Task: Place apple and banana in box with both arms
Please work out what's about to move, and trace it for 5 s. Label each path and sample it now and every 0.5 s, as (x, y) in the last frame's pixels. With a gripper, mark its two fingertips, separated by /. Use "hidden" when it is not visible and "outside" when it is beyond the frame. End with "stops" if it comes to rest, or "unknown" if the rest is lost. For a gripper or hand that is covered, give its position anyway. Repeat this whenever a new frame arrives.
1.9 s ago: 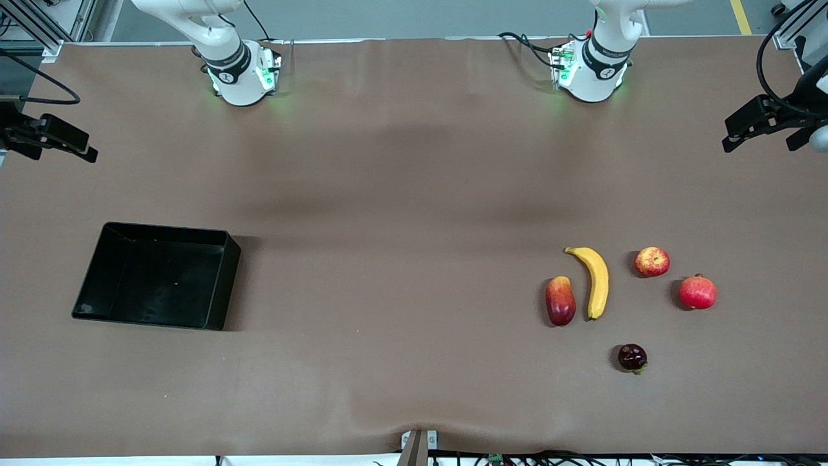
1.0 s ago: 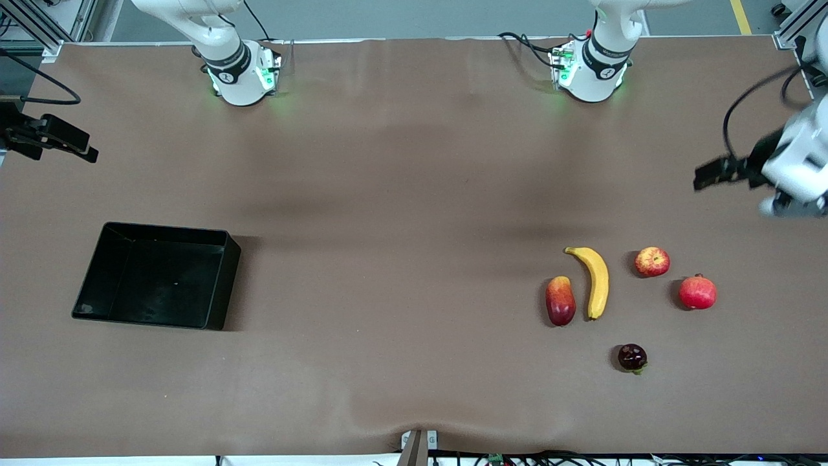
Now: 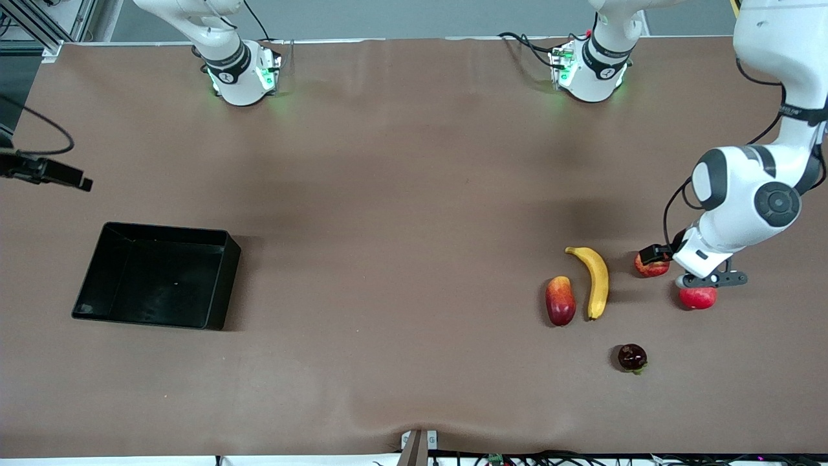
black box: (157, 276) (157, 276) (157, 276) (157, 276) (157, 276) (157, 276) (160, 275) (196, 283) (283, 281) (380, 258) (433, 246)
red-yellow apple: (652, 261) (652, 261) (652, 261) (660, 265) (668, 267) (671, 268) (667, 253) (657, 238) (639, 231) (610, 223) (575, 217)
robot's left gripper: (645, 262)/(682, 260) (636, 265)/(670, 263) (637, 265)/(664, 264) (645, 269)/(674, 268) (647, 272)/(678, 269) (655, 274)/(688, 269) (651, 257)/(685, 253) (640, 242)/(674, 239) (622, 234)/(657, 231) (595, 228)/(628, 224) (559, 222)/(592, 217)
robot's right gripper: (43, 180)/(89, 186) (48, 213)/(89, 221) (44, 228)/(82, 235) (53, 251)/(85, 256) (74, 268)/(106, 271) (98, 269)/(122, 269) (111, 271)/(111, 271) (137, 288)/(138, 288) (231, 282)/(232, 282) (323, 256)/(324, 256) (373, 241)/(374, 241)

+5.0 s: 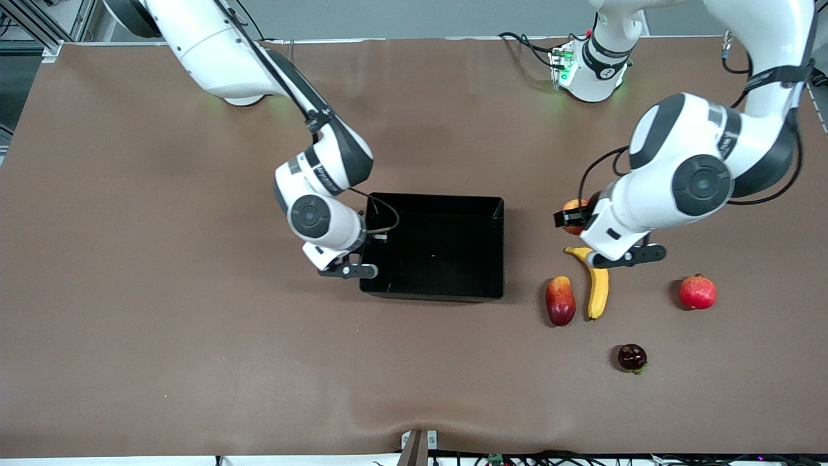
red-yellow apple: (580, 216) (530, 224) (489, 230) (478, 233) (472, 233) stops
yellow banana: (594, 278) (594, 278) (594, 278) (594, 278) (594, 278) (594, 278) (594, 278) (594, 278) (595, 280) (601, 281) (584, 263)
robot's left gripper: (563, 221)/(595, 217) (514, 230)/(544, 222) (475, 239)/(502, 227) (466, 243)/(490, 232) (458, 244)/(484, 232) (486, 246)/(520, 229) (582, 255)/(621, 240) (596, 275)/(632, 264) (585, 283)/(612, 276) (601, 284)/(614, 281) (586, 262)/(601, 259)
robot's right gripper: (370, 242)/(371, 242) (373, 237)/(392, 238) (354, 246)/(389, 247) (338, 255)/(373, 256) (294, 270)/(330, 269) (234, 258)/(273, 256) (116, 234)/(159, 229) (62, 171)/(110, 168) (47, 158)/(98, 157) (33, 153)/(86, 154) (31, 156)/(84, 157)

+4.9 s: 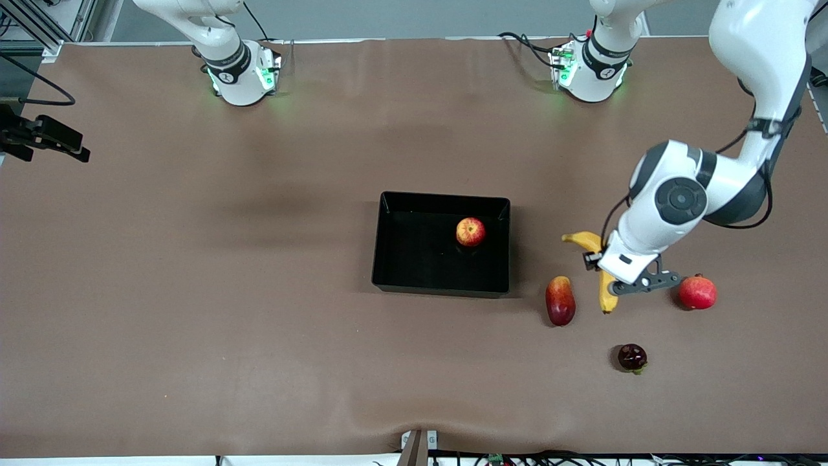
yellow banana: (599, 267) (531, 252) (491, 254) (450, 256) (417, 258) (419, 257) (422, 257) (421, 260) (416, 271) stops
robot's left gripper: (595, 267)/(611, 265) (526, 254)/(542, 249) (455, 251)/(469, 245) (425, 253)/(438, 248) (413, 263)/(425, 258) (422, 286)/(453, 273) (555, 270)/(599, 254) (640, 204)/(694, 190) (690, 180)/(748, 169) (698, 152)/(755, 144) (681, 147)/(736, 141)
robot's right gripper: (33, 156)/(86, 157) (28, 157)/(81, 158) (29, 158)/(82, 158) (28, 158)/(82, 158) (30, 161)/(82, 162) (23, 171)/(76, 172) (24, 170)/(77, 171) (50, 149)/(103, 147) (43, 153)/(96, 151) stops

